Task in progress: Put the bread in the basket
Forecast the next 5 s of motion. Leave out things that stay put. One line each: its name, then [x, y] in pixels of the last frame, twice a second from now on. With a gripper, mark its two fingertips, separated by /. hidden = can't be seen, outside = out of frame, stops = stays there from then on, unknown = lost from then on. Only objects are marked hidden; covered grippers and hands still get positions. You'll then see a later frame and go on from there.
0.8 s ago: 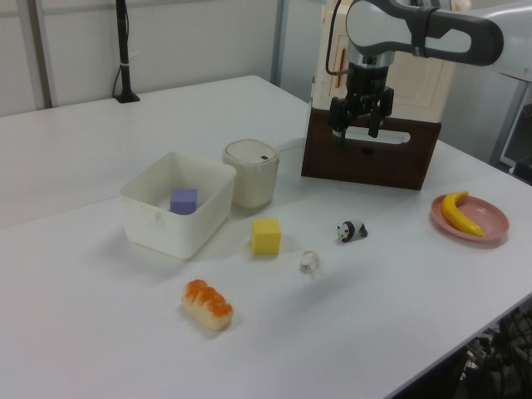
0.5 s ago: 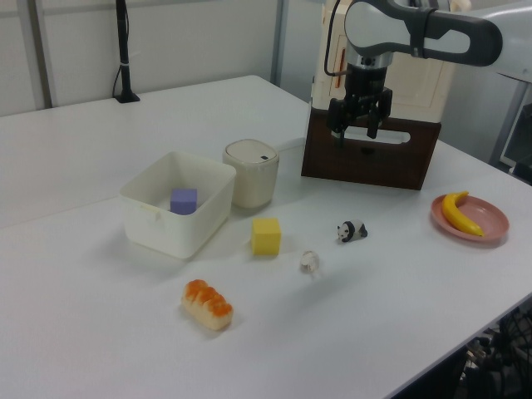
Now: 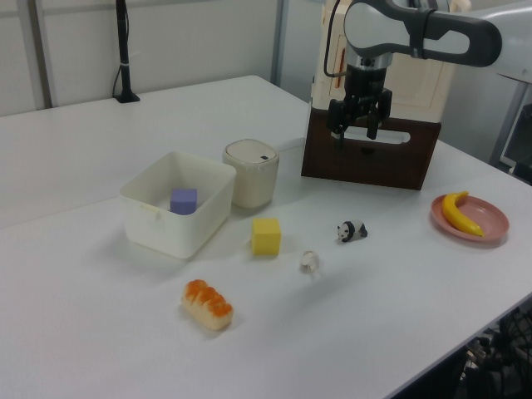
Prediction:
bread roll with orange top: [207, 305] [207, 305] [207, 305] [207, 305] [207, 305] [209, 304] [210, 302] [206, 273] [203, 207] [201, 164] [194, 172]
gripper: [370, 139]/[339, 148] [365, 141]/[333, 150] [312, 168]/[279, 180] [262, 217]/[229, 234] [242, 268]/[210, 288] [231, 286]/[200, 308] [225, 302]/[209, 315] [216, 282]/[211, 285] [216, 203]/[212, 205] [206, 156]/[202, 157] [215, 159]/[197, 164]

